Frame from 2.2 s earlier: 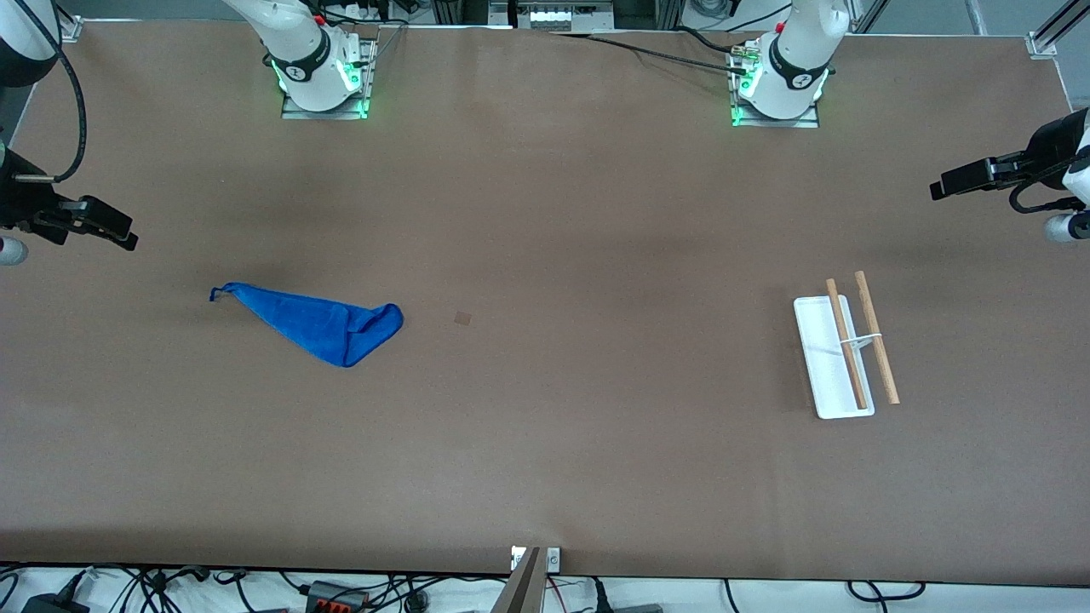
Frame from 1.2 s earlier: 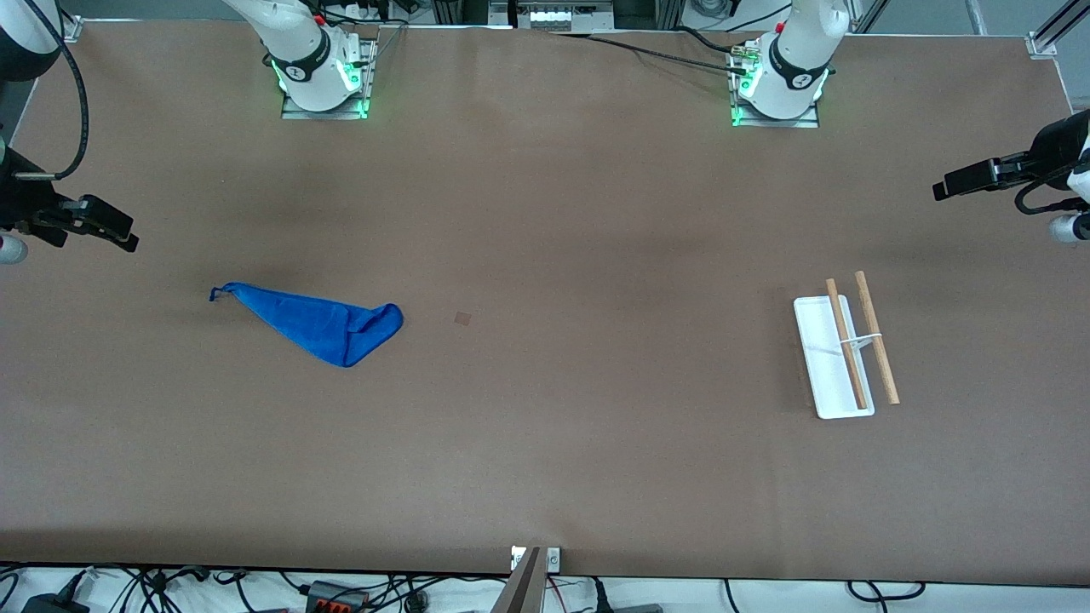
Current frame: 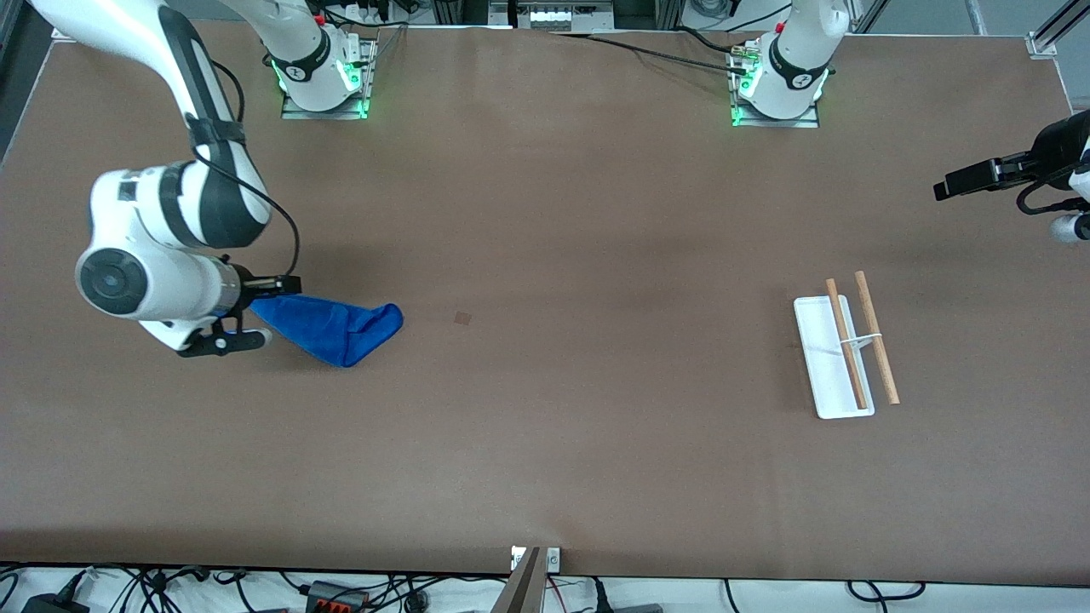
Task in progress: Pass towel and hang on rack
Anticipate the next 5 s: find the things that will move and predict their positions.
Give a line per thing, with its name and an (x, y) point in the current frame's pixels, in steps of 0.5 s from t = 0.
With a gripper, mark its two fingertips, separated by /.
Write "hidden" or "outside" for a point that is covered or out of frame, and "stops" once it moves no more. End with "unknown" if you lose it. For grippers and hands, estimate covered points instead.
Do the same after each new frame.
blue towel: (322, 324) (322, 324) (322, 324) (322, 324) (322, 324) (327, 327) (339, 333) (373, 350) (522, 310) (568, 305) (605, 303)
robot's left gripper: (937, 193)/(996, 184) (938, 193)/(996, 184) (938, 193)/(996, 184) (938, 193)/(996, 184) (938, 193)/(996, 184) (938, 193)/(996, 184) (938, 193)/(996, 184) (938, 193)/(996, 184) (938, 193)/(996, 184) (933, 200)/(991, 193) (909, 222)/(964, 243)
robot's right gripper: (240, 294)/(291, 288) (293, 306)/(338, 298) (317, 309)/(351, 304) (323, 309)/(349, 305) (329, 317)/(347, 315) (333, 322)/(345, 320) (334, 328)/(334, 328) (346, 322)/(347, 322) (497, 280)/(498, 279) (621, 239)/(623, 238) (670, 224)/(671, 223)

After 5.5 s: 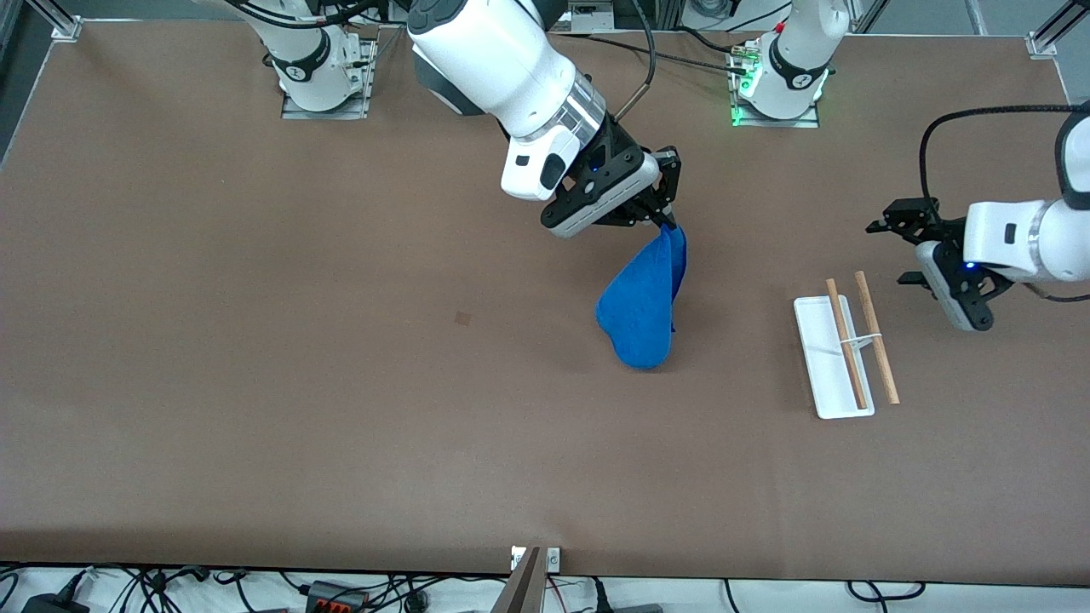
blue towel: (644, 301) (644, 301) (644, 300) (644, 299) (644, 298) (643, 296) (642, 294) (645, 297) (681, 310) (749, 326) (818, 343)
robot's left gripper: (870, 229)/(898, 276) (824, 231)/(836, 283) (762, 259)/(758, 309) (696, 248)/(688, 296) (672, 257)/(667, 306) (649, 263)/(642, 313) (642, 273)/(636, 311) (635, 291)/(635, 292) (667, 303)/(667, 304) (735, 307)/(735, 308) (845, 321)/(846, 322)
robot's right gripper: (670, 227)/(671, 226) (670, 227)/(671, 227) (670, 228)/(671, 228) (669, 228)/(670, 228) (669, 229)/(670, 228) (669, 229)/(670, 228) (669, 229)/(670, 228) (669, 229)/(670, 229) (643, 249)/(673, 232) (532, 287)/(594, 264) (304, 339)/(369, 336)

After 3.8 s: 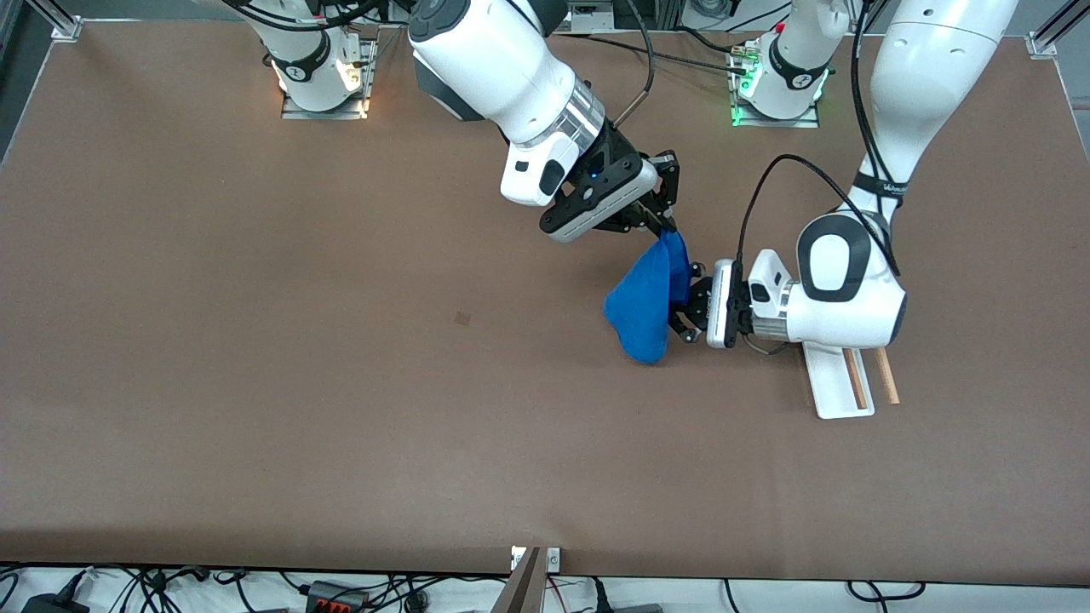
blue towel: (647, 301) (716, 318) (784, 335) (844, 348) (855, 342) (853, 341) (844, 343) stops
robot's left gripper: (645, 298)/(644, 299) (691, 301)/(691, 302) (796, 316)/(796, 317) (894, 316)/(894, 317) (911, 317)/(912, 318) (903, 318)/(907, 326) (919, 304)/(931, 339) (947, 291)/(961, 333) (1003, 257)/(1023, 296) (1004, 232)/(1031, 271) (986, 224)/(1016, 264)
robot's right gripper: (663, 234)/(672, 229) (607, 266)/(658, 241) (416, 317)/(481, 306) (241, 340)/(304, 343) (190, 337)/(252, 347) (103, 313)/(168, 322) (43, 283)/(114, 287) (73, 256)/(140, 259) (70, 252)/(137, 255) (62, 246)/(131, 250) (63, 245)/(131, 248)

